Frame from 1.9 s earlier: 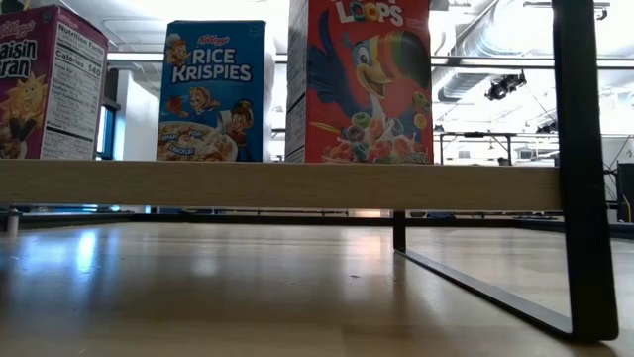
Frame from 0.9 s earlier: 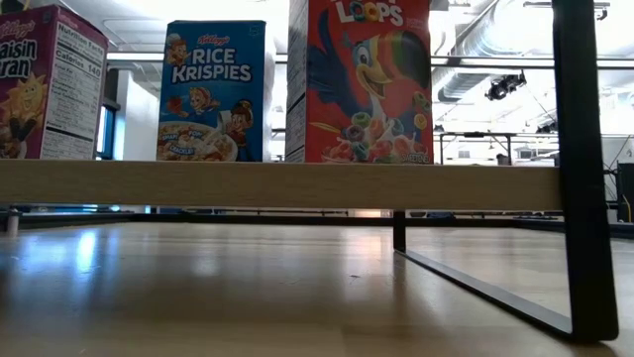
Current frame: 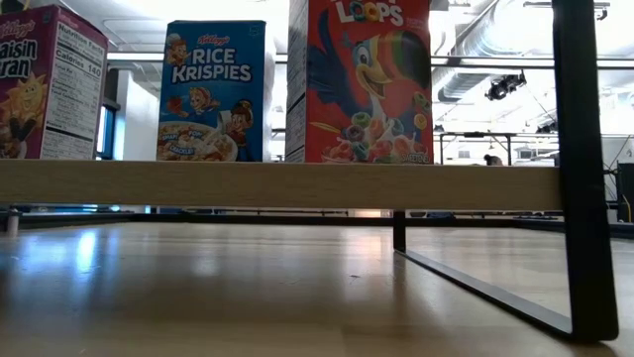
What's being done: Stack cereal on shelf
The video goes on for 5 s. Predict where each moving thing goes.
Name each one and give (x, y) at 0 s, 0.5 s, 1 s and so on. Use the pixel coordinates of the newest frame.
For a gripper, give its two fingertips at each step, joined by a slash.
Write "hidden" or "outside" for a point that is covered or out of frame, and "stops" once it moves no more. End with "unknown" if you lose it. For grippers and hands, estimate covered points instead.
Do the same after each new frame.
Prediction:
purple Raisin Bran cereal box: hidden hidden hidden hidden hidden hidden hidden hidden (626, 74) (535, 28) hidden

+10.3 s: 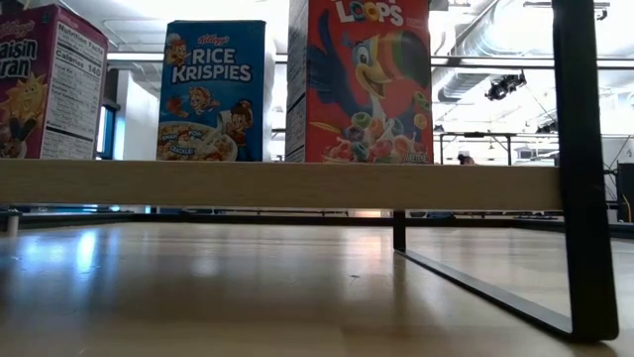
purple Raisin Bran cereal box: hidden hidden hidden hidden hidden hidden (48, 15) (53, 38) (50, 56) (36, 67) (16, 75)
right gripper: outside outside outside outside outside outside outside outside outside (100, 16)/(75, 0) (86, 11)/(59, 0)

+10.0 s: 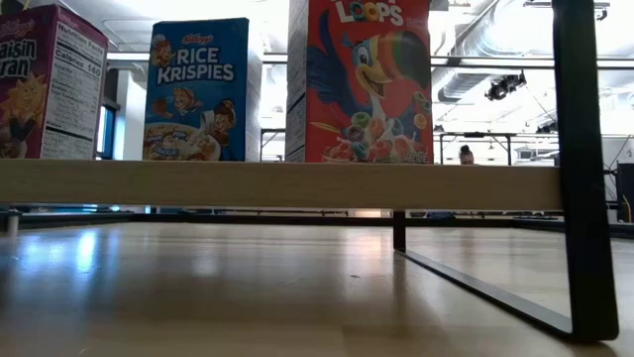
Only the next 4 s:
purple Raisin Bran cereal box: hidden hidden hidden hidden (0, 20) (2, 40) stops
right gripper: outside outside outside outside outside (499, 6)/(506, 10) (496, 8)/(503, 11) (503, 7)/(511, 21) (511, 6)/(519, 32)

